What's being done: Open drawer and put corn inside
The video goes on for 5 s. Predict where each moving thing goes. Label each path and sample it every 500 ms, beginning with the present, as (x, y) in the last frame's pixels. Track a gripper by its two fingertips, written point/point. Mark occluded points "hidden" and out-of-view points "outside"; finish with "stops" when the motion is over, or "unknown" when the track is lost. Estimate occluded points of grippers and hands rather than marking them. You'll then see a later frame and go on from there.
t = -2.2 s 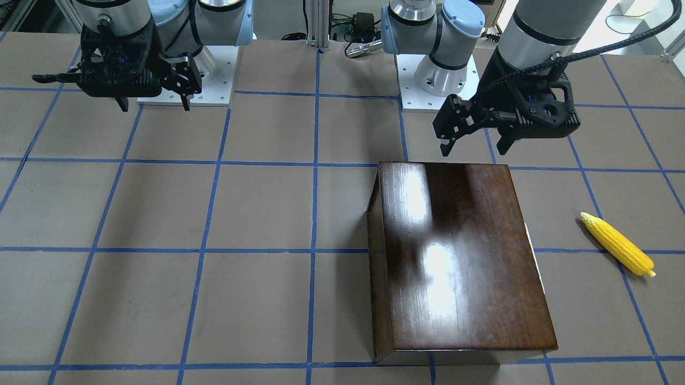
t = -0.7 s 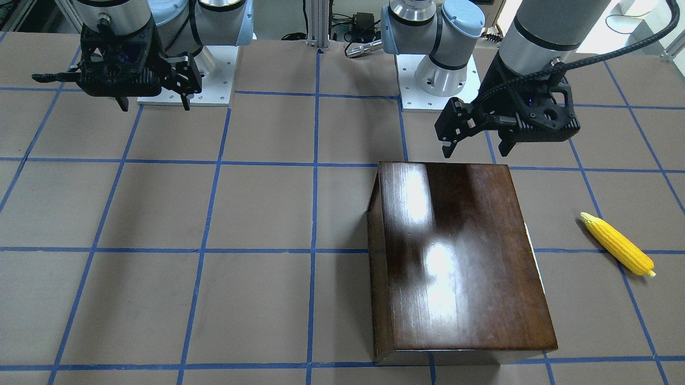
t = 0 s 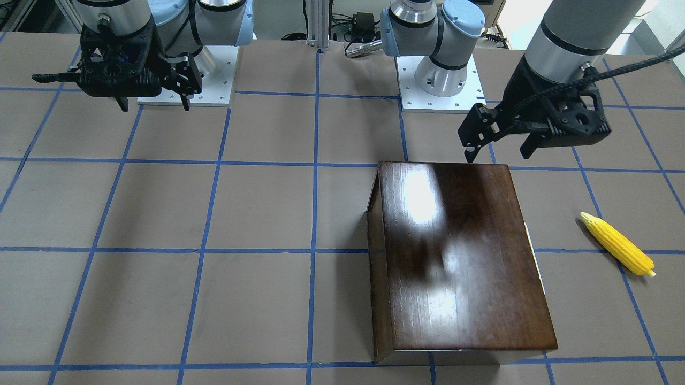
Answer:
robot's left gripper: (519, 156)/(468, 159) (601, 160)/(552, 166) (652, 171)/(607, 176) (641, 213)/(601, 217) (624, 234)/(587, 237) (602, 244)/(570, 243) (584, 255)/(549, 246) (571, 260)/(537, 249) (562, 264)/(530, 252) (554, 267)/(523, 256) (550, 269)/(519, 258)

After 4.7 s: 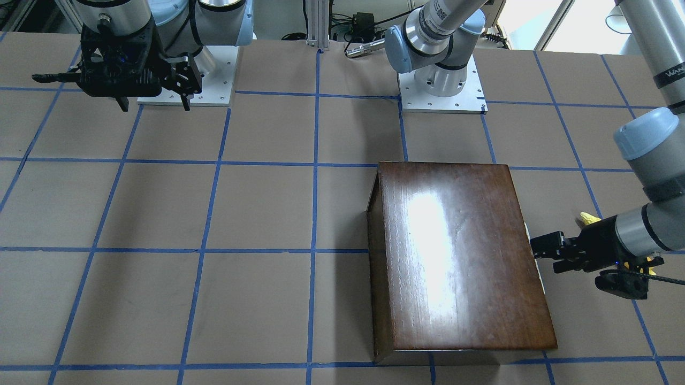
wooden drawer with white handle: (486, 261) (487, 261) (489, 261) (499, 261) (509, 261) (519, 261) (529, 261) (539, 261) (549, 261) stops
robot's left gripper: (552, 268)/(521, 257) (549, 269)/(519, 259) (553, 269)/(522, 259) (562, 267)/(532, 258) (574, 263)/(544, 256) (585, 258)/(557, 253) (590, 256)/(562, 251) (599, 254)/(571, 250) (607, 251)/(581, 247) (612, 249)/(586, 246) (619, 247)/(592, 245)

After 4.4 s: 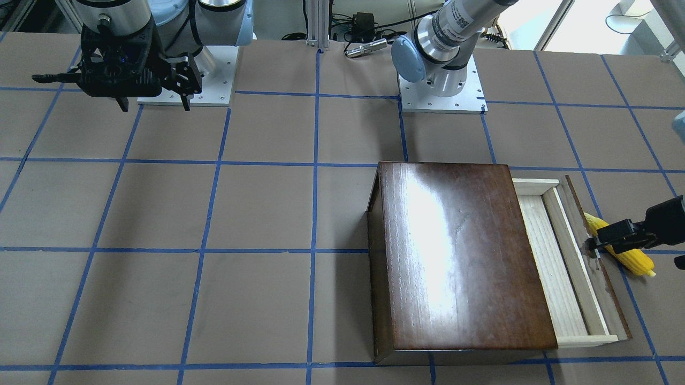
robot's left gripper: (612, 250)/(585, 247) (617, 247)/(591, 245) (643, 242)/(612, 240) (664, 234)/(627, 236) (662, 243)/(625, 245) (651, 248)/(615, 248) (638, 255)/(604, 255) (636, 258)/(602, 258) (636, 259)/(604, 258) (622, 260)/(615, 260) (620, 261)/(618, 260)

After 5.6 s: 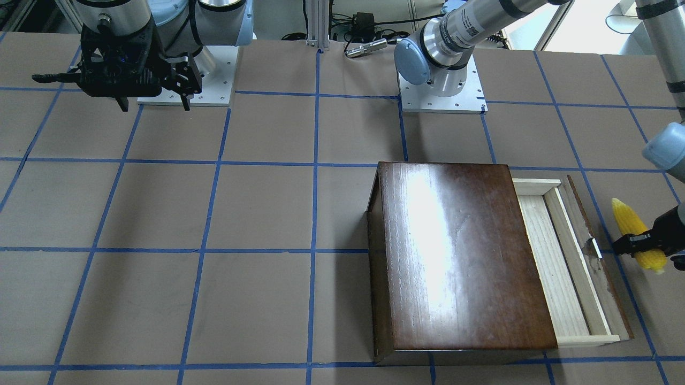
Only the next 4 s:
yellow corn cob: (638, 234) (655, 218) (631, 218) (602, 221) (574, 226) (559, 249) (554, 256) stops
robot's left gripper: (626, 257)/(625, 257) (641, 243)/(640, 243) (608, 240)/(607, 240) (568, 244)/(566, 244) (577, 247)/(553, 245) (593, 244)/(550, 241) (581, 225)/(533, 224) (512, 174)/(460, 174) (490, 151)/(438, 150)

